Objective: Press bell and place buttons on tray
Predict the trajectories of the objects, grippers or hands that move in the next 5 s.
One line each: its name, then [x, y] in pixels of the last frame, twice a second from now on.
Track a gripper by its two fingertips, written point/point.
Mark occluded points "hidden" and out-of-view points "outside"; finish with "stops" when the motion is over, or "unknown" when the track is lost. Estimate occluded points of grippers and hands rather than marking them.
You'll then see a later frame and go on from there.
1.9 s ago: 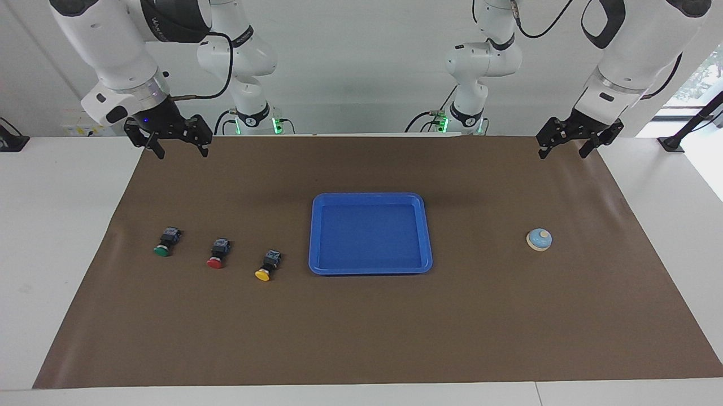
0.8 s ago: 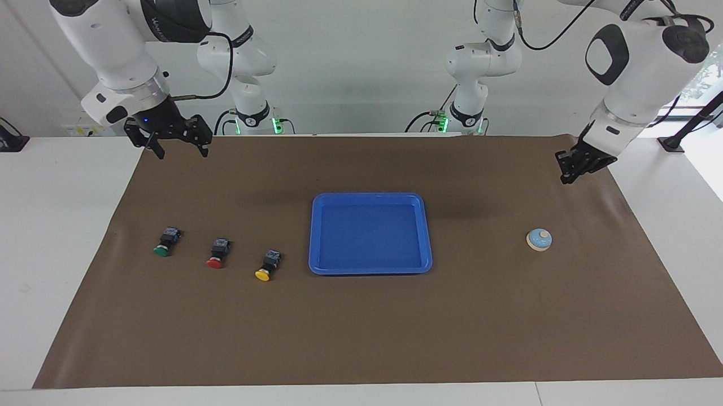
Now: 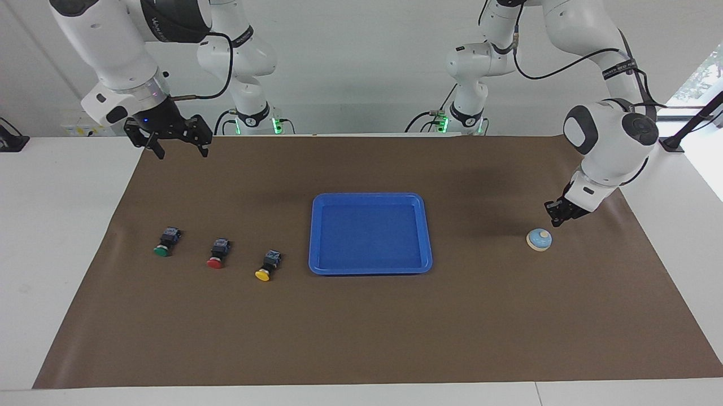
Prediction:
yellow push button: [268, 266] [268, 266] [268, 266] [268, 266] [268, 266] [268, 266] [268, 266] [268, 266] [268, 266] [269, 265] [279, 254]
robot's left gripper: [559, 223]/[559, 223] [557, 228]/[557, 228] [553, 232]/[553, 232] [550, 235]/[551, 235] [560, 207]/[565, 207] [556, 160]/[592, 158] [556, 157]/[592, 153] stops
robot's right gripper: [163, 155]/[204, 153] [163, 155]/[204, 153] [163, 155]/[204, 153] [163, 155]/[204, 153] [167, 155]/[207, 153] [191, 181]/[229, 181] [242, 241]/[275, 244] [253, 265]/[285, 268] [258, 262]/[289, 265] [266, 262]/[280, 263] [278, 246]/[293, 247]

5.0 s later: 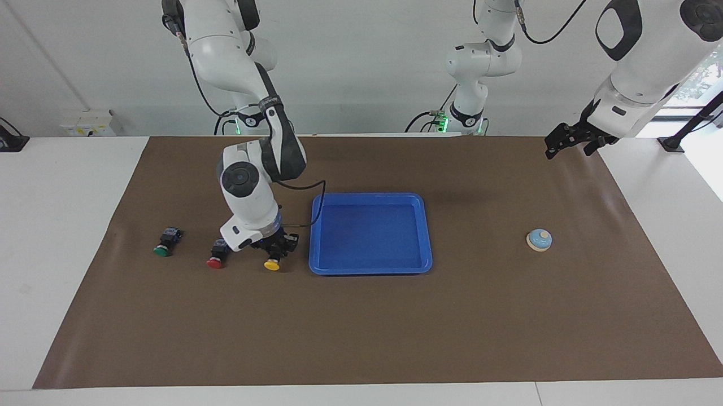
yellow push button: [275, 256] [327, 230] [331, 232] stops
red push button: [218, 254] [218, 254] [218, 254] [218, 254] [218, 254] [218, 254] [218, 254] [218, 254] [223, 251] [269, 235] [338, 219]
robot's right gripper: [275, 248]/[289, 250] [323, 227]/[337, 227] [327, 232]/[340, 232] [322, 231]/[345, 230] [273, 224]/[306, 228] [202, 233]/[235, 238] [202, 247]/[232, 251] [210, 251]/[234, 255] [217, 250]/[230, 251] [249, 235]/[263, 237] [334, 216]/[348, 217]

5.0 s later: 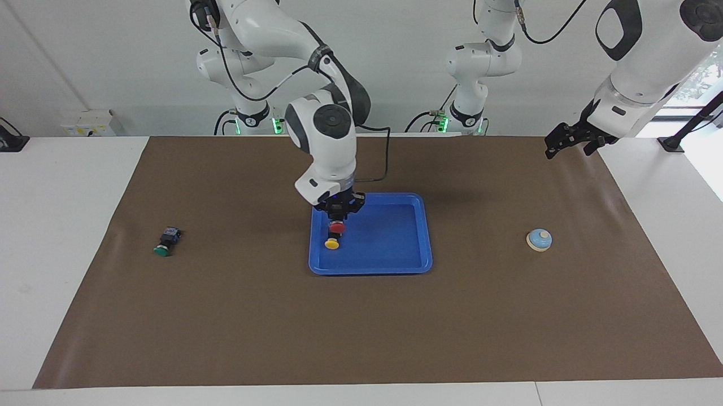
red push button: [337, 219] [349, 222] [361, 226] stops
green push button: [167, 241] [167, 241] [167, 241] [167, 241] [167, 241] [167, 241] [167, 241] [167, 241] [179, 241] [237, 232] [328, 221]
robot's right gripper: [328, 216]/[342, 217] [355, 227]/[368, 228] [354, 224]/[368, 225] [327, 217]/[358, 223] [214, 226]/[248, 232] [151, 236]/[184, 239] [151, 241]/[182, 243] [156, 240]/[180, 241] [167, 241]/[181, 242] [223, 229]/[237, 230] [330, 209]/[345, 211]

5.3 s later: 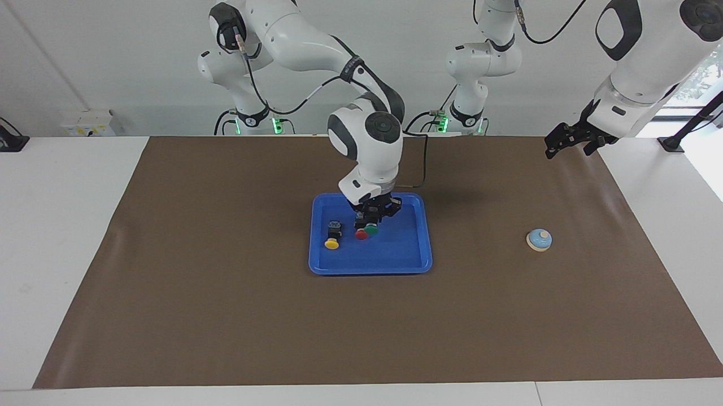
green push button: [372, 221] [382, 222] [387, 221] stops
robot's right gripper: [366, 218]/[379, 220] [381, 220]/[393, 221] [375, 216]/[396, 218] [324, 219]/[356, 227] [228, 207]/[265, 212] [166, 172]/[205, 173] [154, 140]/[194, 141] [151, 149]/[192, 150] stops

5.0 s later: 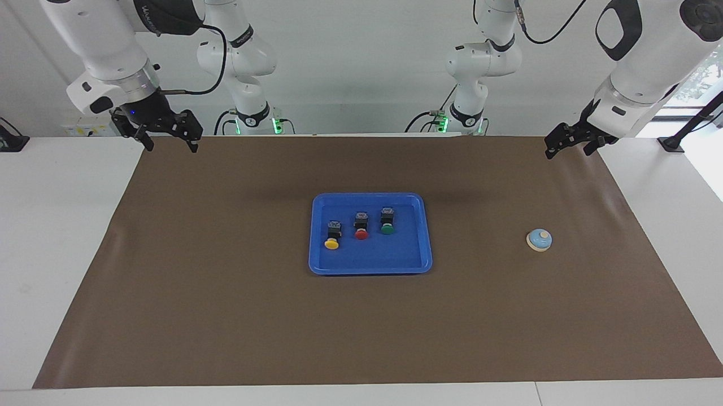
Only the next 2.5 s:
robot's left gripper: [552, 154]/[588, 150] [553, 156]/[589, 152] [561, 197]/[568, 196] [559, 228]/[560, 228] [550, 232]/[551, 232] [559, 226]/[561, 225]

